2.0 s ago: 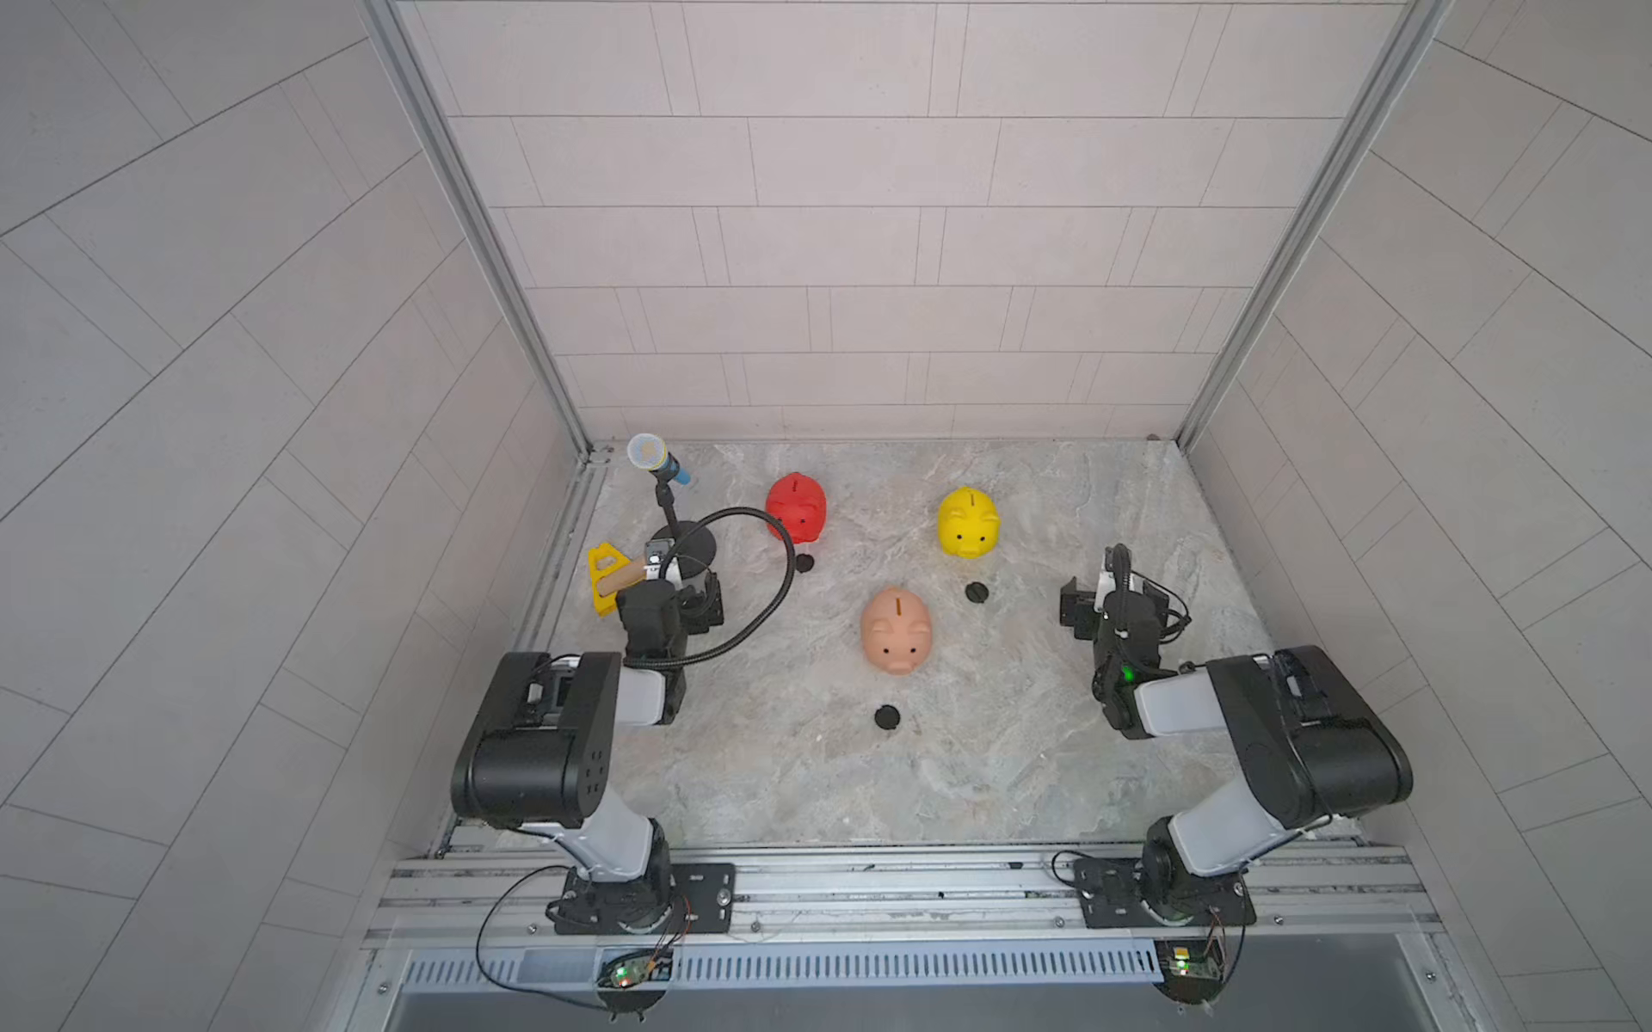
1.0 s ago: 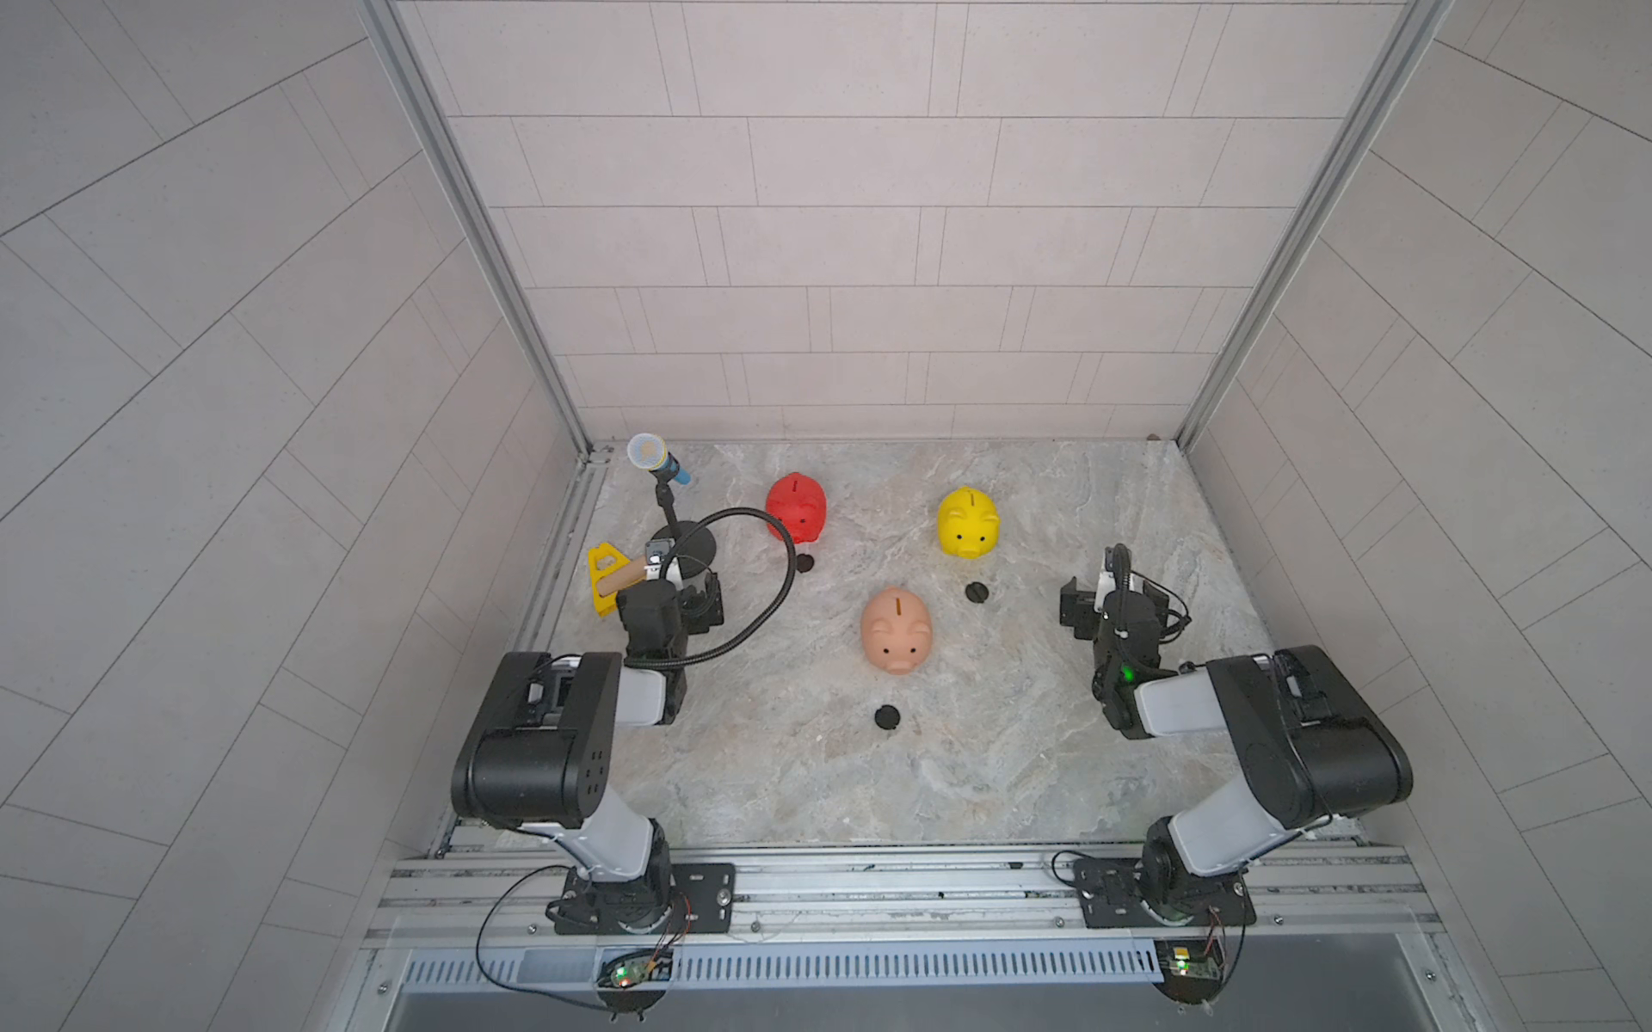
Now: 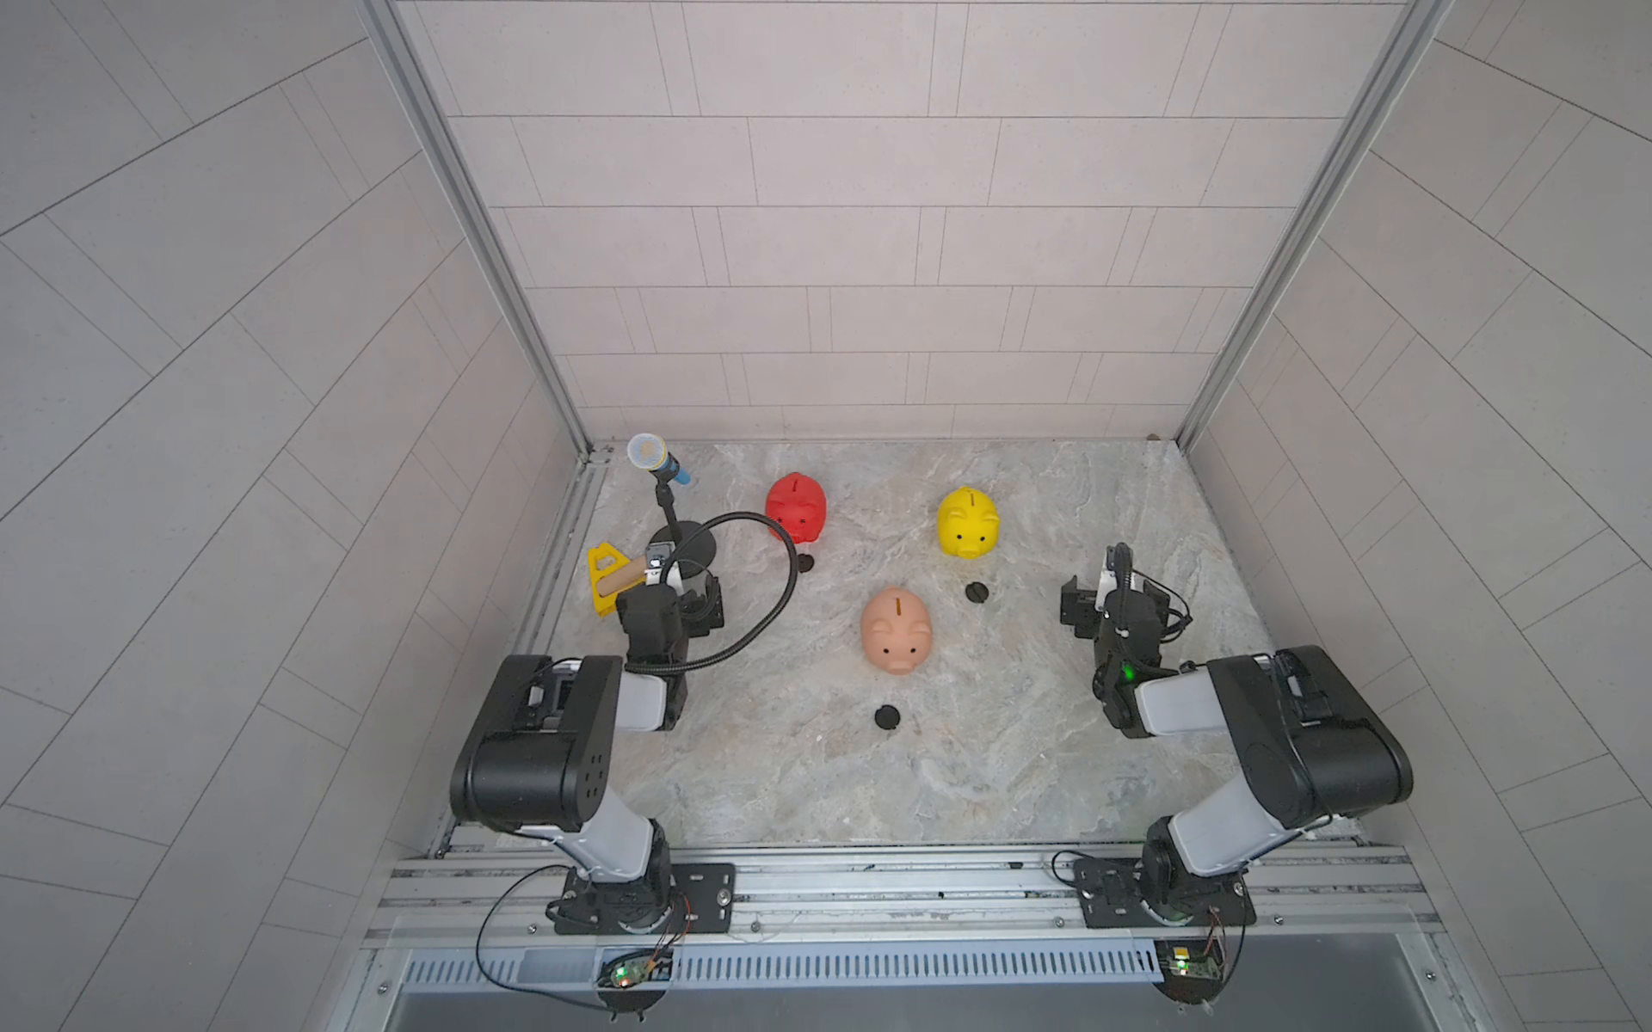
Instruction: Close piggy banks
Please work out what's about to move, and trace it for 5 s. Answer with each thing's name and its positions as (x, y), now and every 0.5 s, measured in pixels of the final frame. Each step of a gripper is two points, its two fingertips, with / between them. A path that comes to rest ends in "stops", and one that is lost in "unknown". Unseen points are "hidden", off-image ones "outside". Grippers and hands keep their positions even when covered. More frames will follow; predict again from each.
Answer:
left gripper: (635, 583)/(713, 578) (624, 555)/(704, 567) (686, 552)/(737, 561) (769, 602)/(803, 620) (836, 606)/(863, 635) (872, 604)/(893, 637) stops
right gripper: (1071, 580)/(1149, 586) (1116, 576)/(1153, 534) (1107, 612)/(1113, 557) (1050, 649)/(1025, 604) (1012, 657)/(981, 618) (986, 663)/(958, 627) stops

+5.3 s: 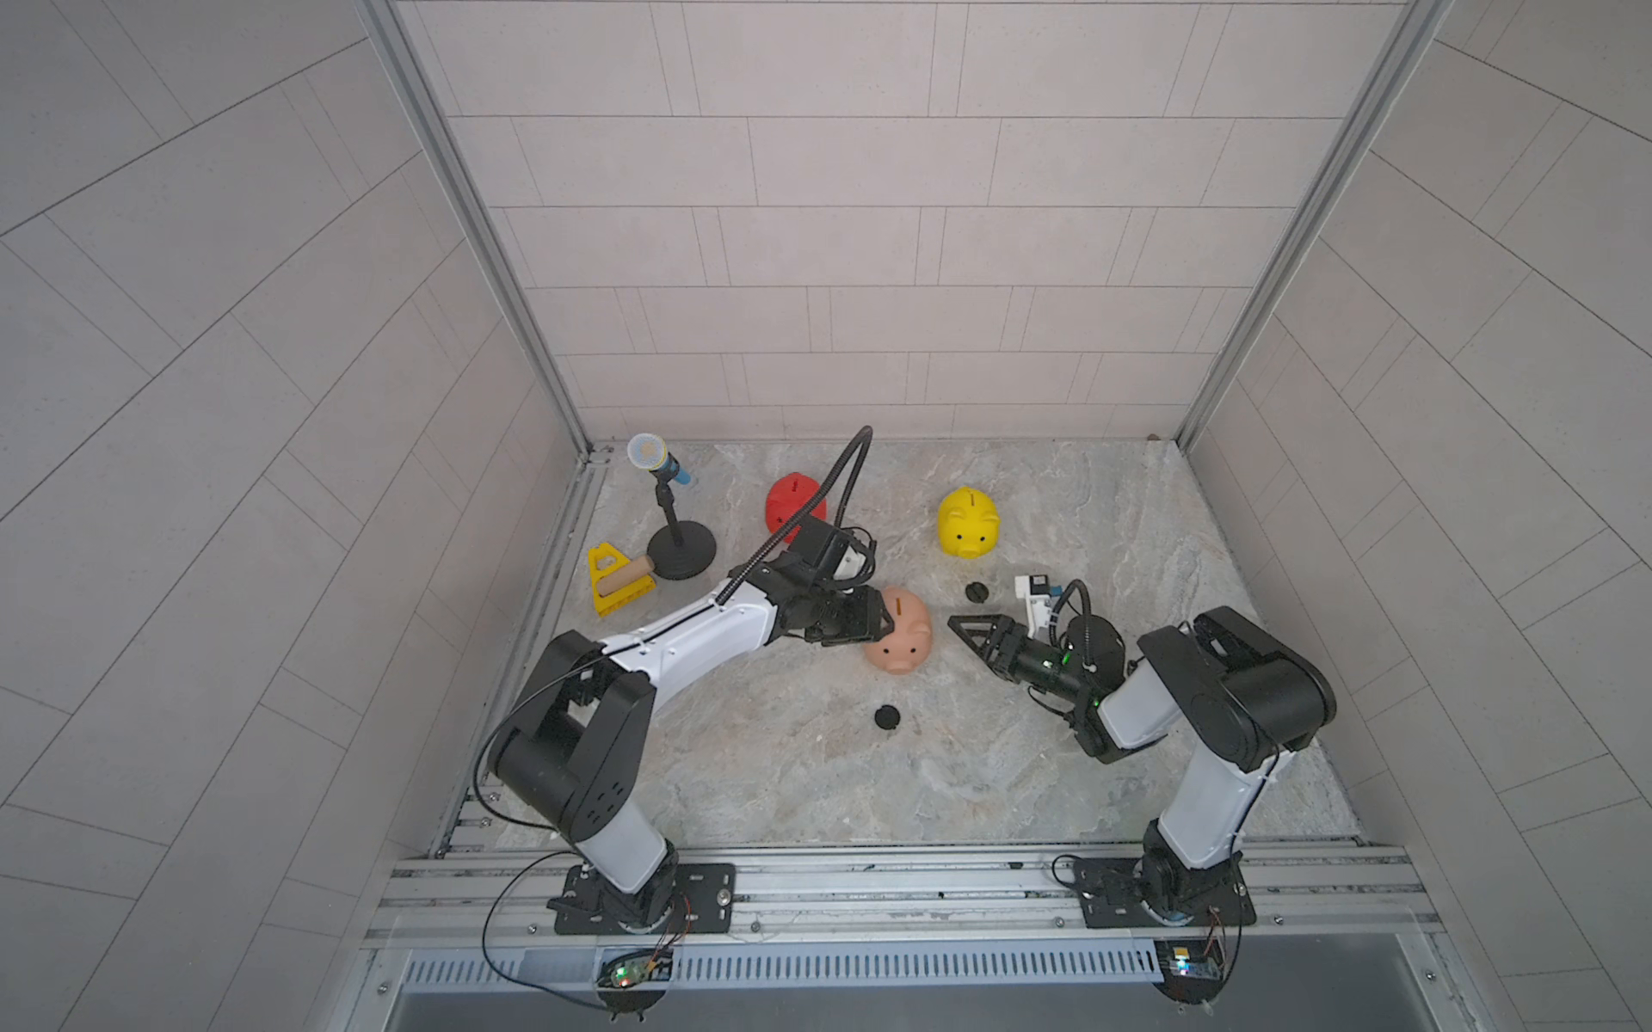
left gripper: (875, 593)/(893, 627) (869, 595)/(887, 623) (863, 597)/(881, 619) (857, 599)/(872, 619) (850, 600)/(861, 619) (840, 607)/(849, 625) (836, 611)/(844, 630) (838, 610)/(846, 629) (844, 604)/(853, 628) stops

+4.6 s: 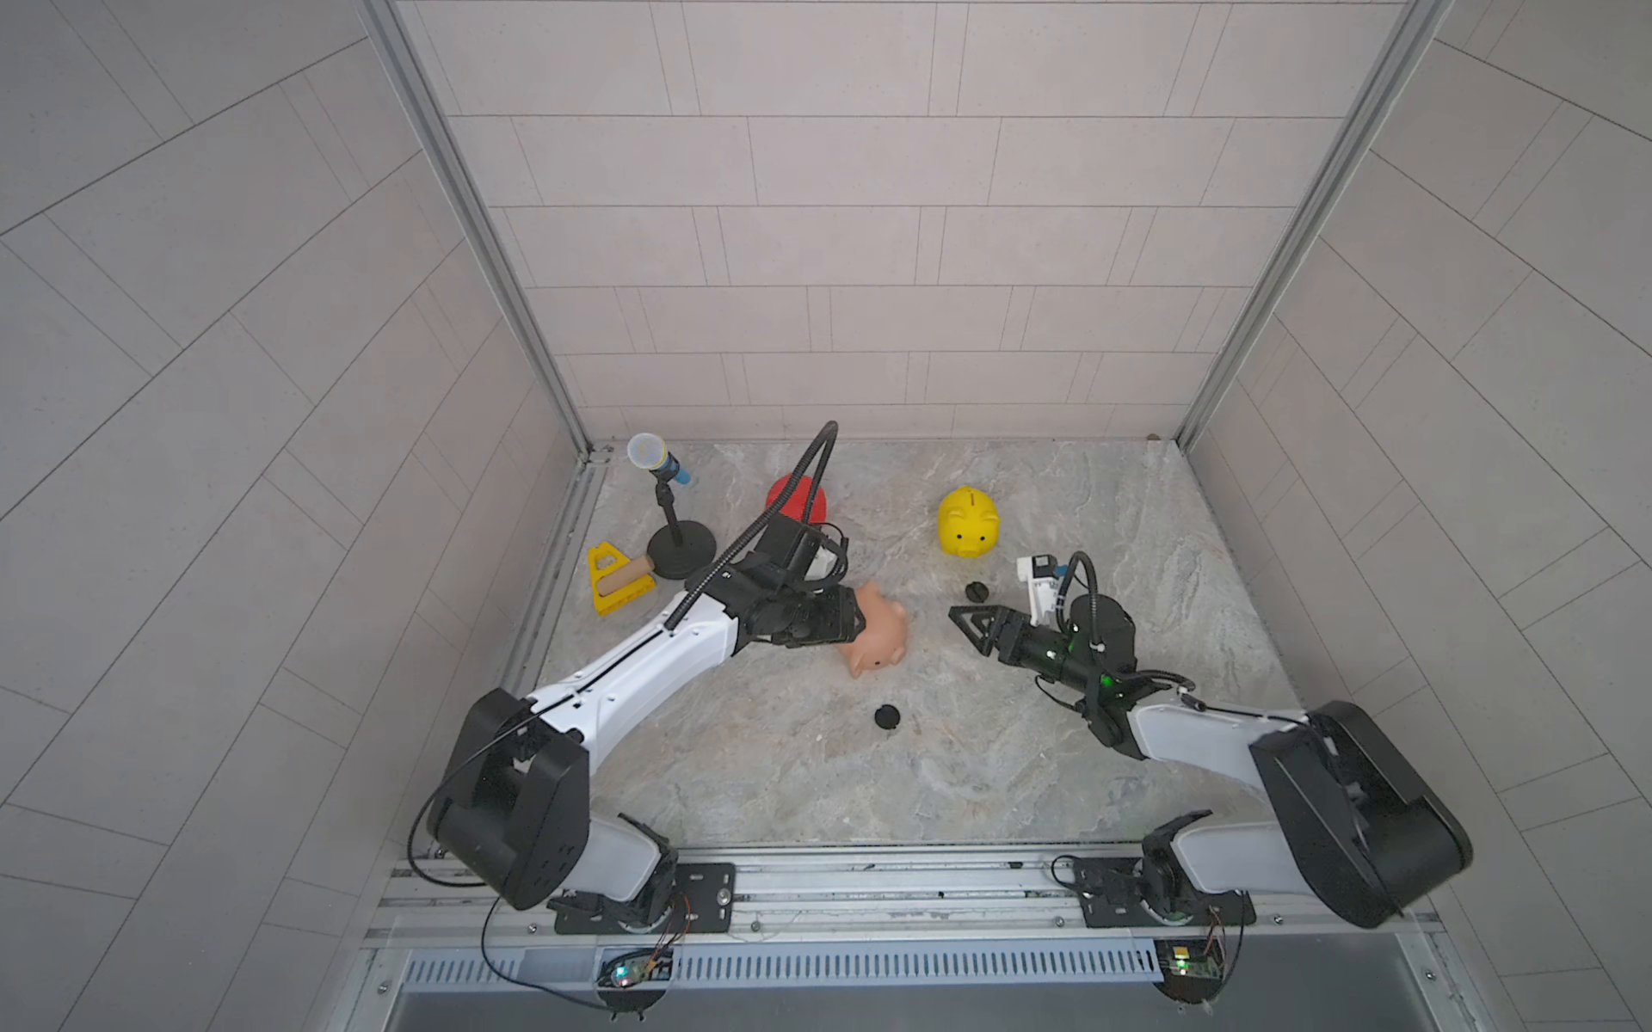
right gripper: (981, 650)/(950, 611) (963, 630)/(934, 597) (931, 624)/(905, 601) (914, 624)/(888, 606) (909, 626)/(883, 608) (909, 627)/(883, 609) (907, 627)/(881, 609) (900, 629)/(876, 611) (883, 633)/(860, 615) (879, 635)/(856, 617) (905, 625)/(884, 602)

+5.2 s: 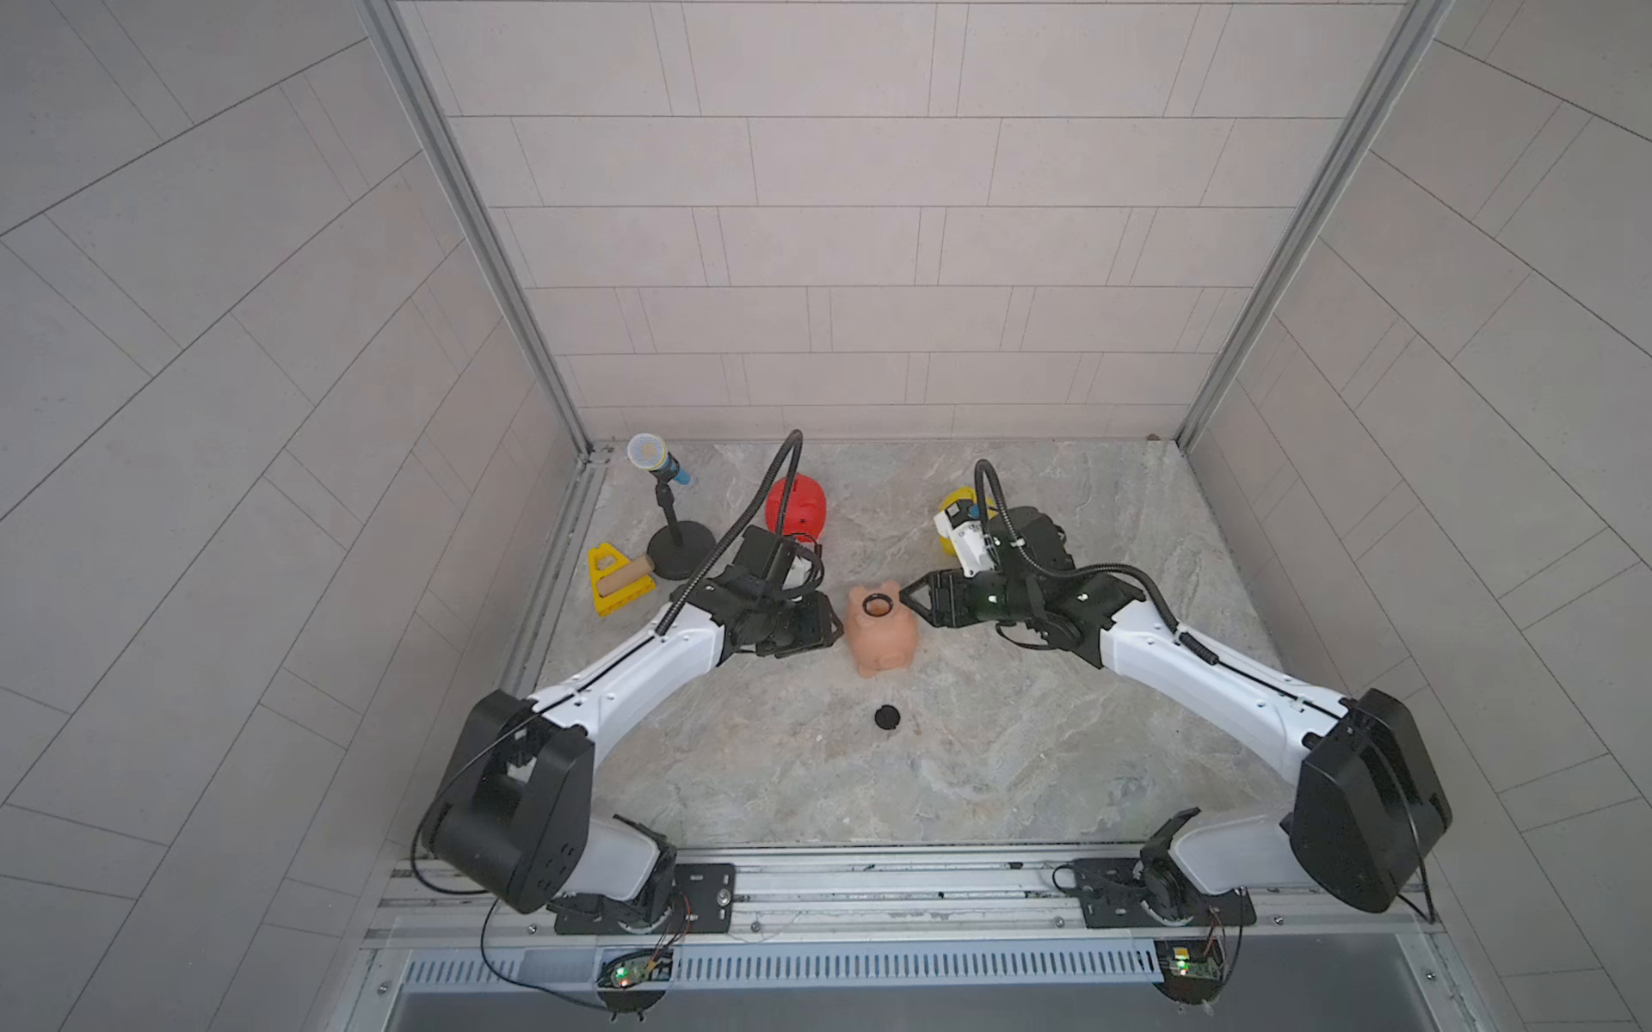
left gripper: (831, 609)/(842, 632) (814, 585)/(824, 608) (809, 584)/(819, 605) (808, 587)/(818, 608) (808, 590)/(818, 610) (808, 591)/(818, 611) (817, 578)/(828, 599) (831, 556)/(843, 579) (849, 552)/(860, 577) (868, 552)/(878, 578) (887, 552)/(895, 580)
right gripper: (921, 619)/(901, 593) (915, 673)/(892, 643) (896, 688)/(876, 659) (891, 687)/(875, 656) (901, 683)/(887, 650) (904, 684)/(892, 651) (909, 691)/(896, 658) (919, 698)/(904, 666) (927, 703)/(911, 672) (934, 707)/(918, 676) (941, 711)/(925, 680)

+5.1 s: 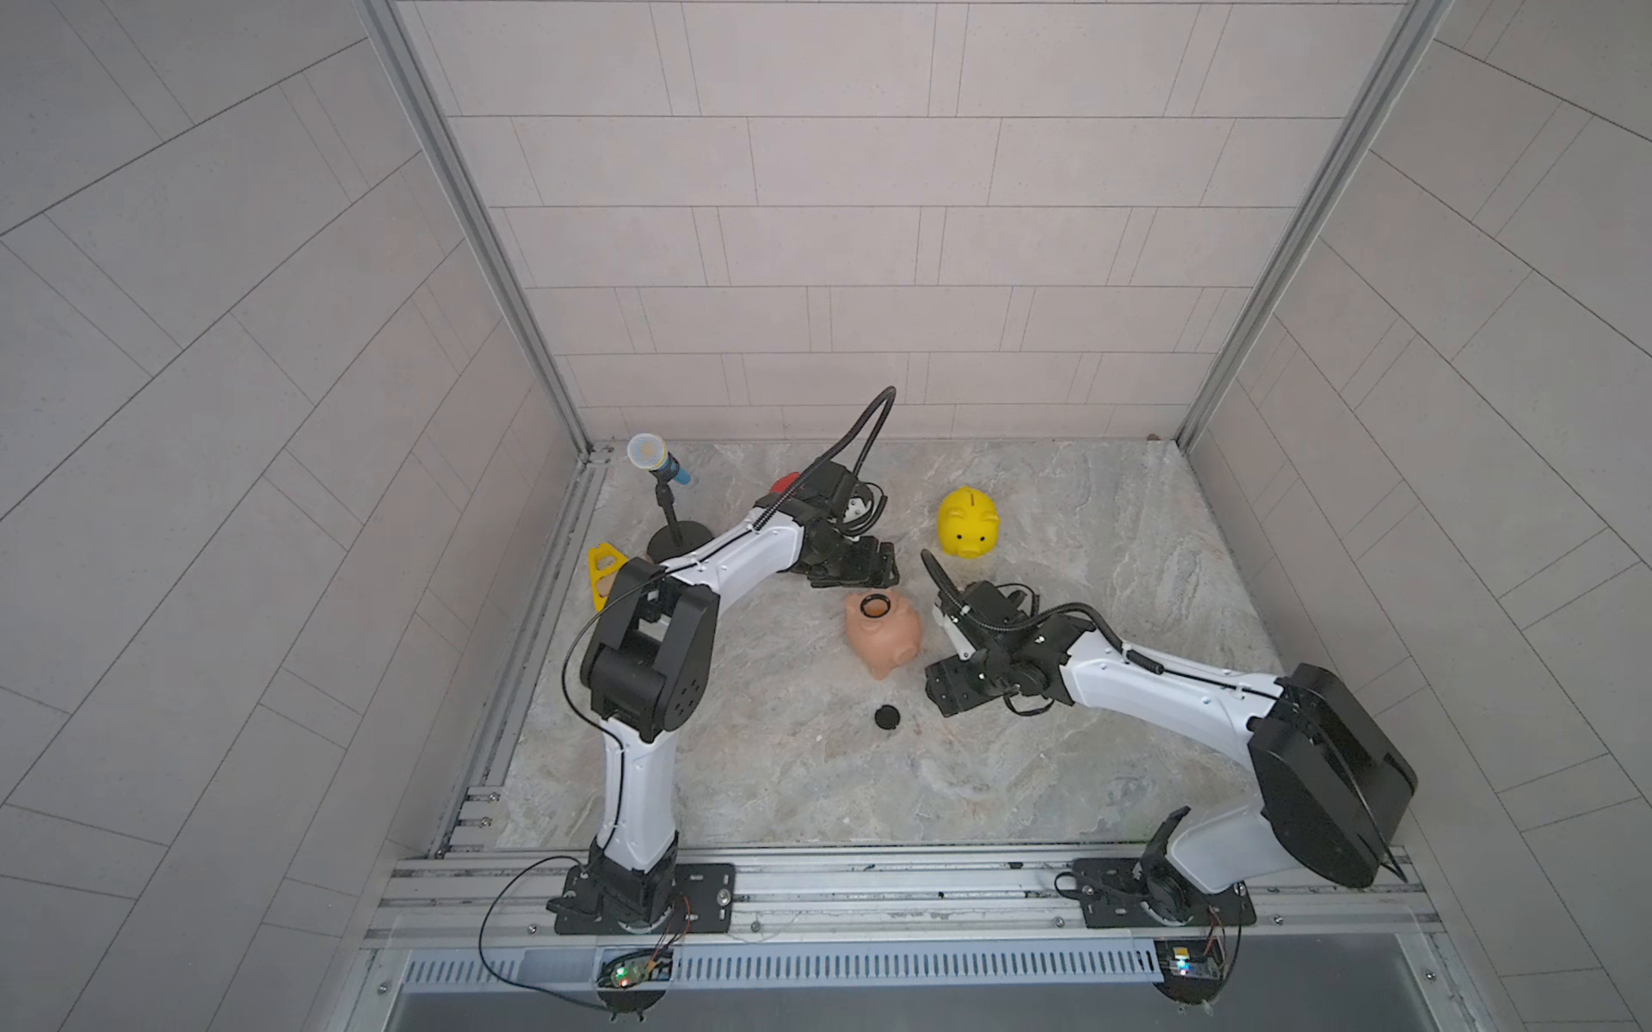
left gripper: (891, 552)/(898, 580) (880, 554)/(885, 585) (871, 555)/(873, 588) (864, 558)/(864, 593) (856, 562)/(856, 598) (850, 568)/(850, 604) (844, 575)/(844, 611) (839, 586)/(839, 622) (839, 586)/(839, 622) (837, 582)/(837, 618) (816, 587)/(813, 626)
right gripper: (942, 712)/(927, 681) (942, 712)/(927, 681) (934, 708)/(916, 677) (928, 695)/(912, 664) (924, 680)/(910, 649) (922, 666)/(909, 635) (924, 655)/(911, 624) (921, 648)/(909, 614) (921, 643)/(909, 610) (926, 642)/(913, 611) (942, 652)/(924, 622)

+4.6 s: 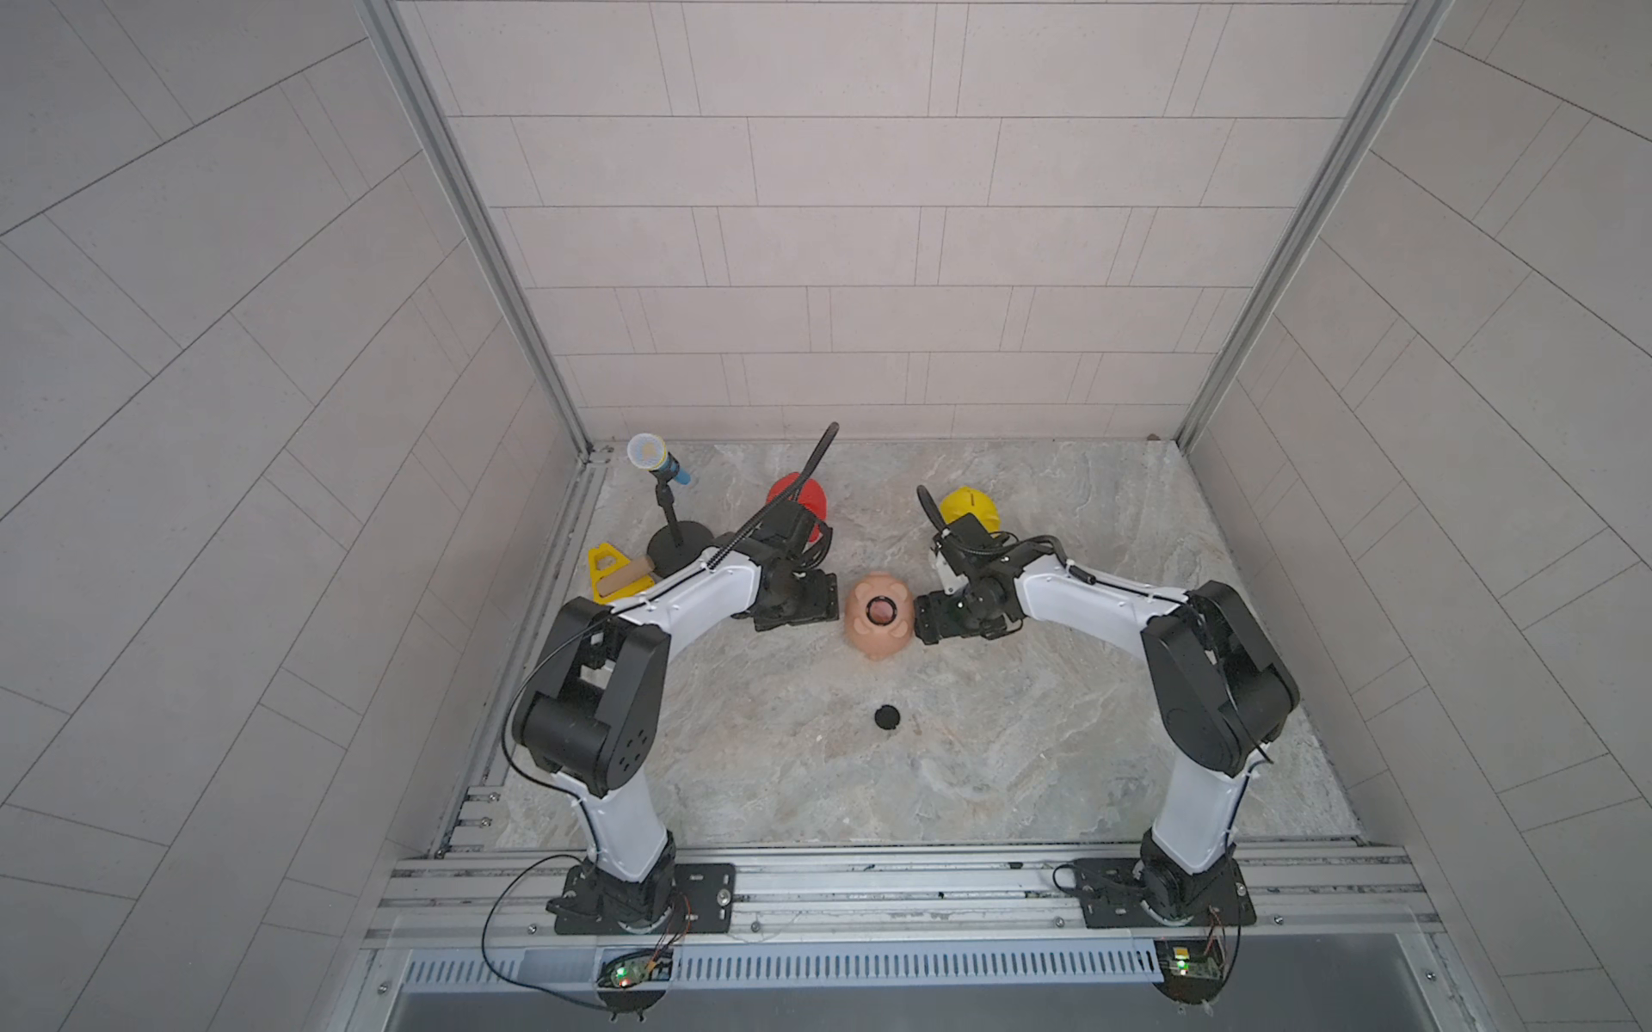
left gripper: (836, 580)/(836, 617) (811, 589)/(807, 629) (785, 597)/(778, 641) (751, 632)/(740, 689) (738, 631)/(728, 694) stops
right gripper: (927, 642)/(914, 611) (946, 655)/(927, 625) (965, 667)/(940, 638) (935, 721)/(910, 692) (907, 739)/(886, 708) (896, 740)/(875, 707) (896, 740)/(875, 707) (896, 744)/(875, 710) (896, 747)/(873, 714) (901, 756)/(877, 722) (910, 768)/(885, 734)

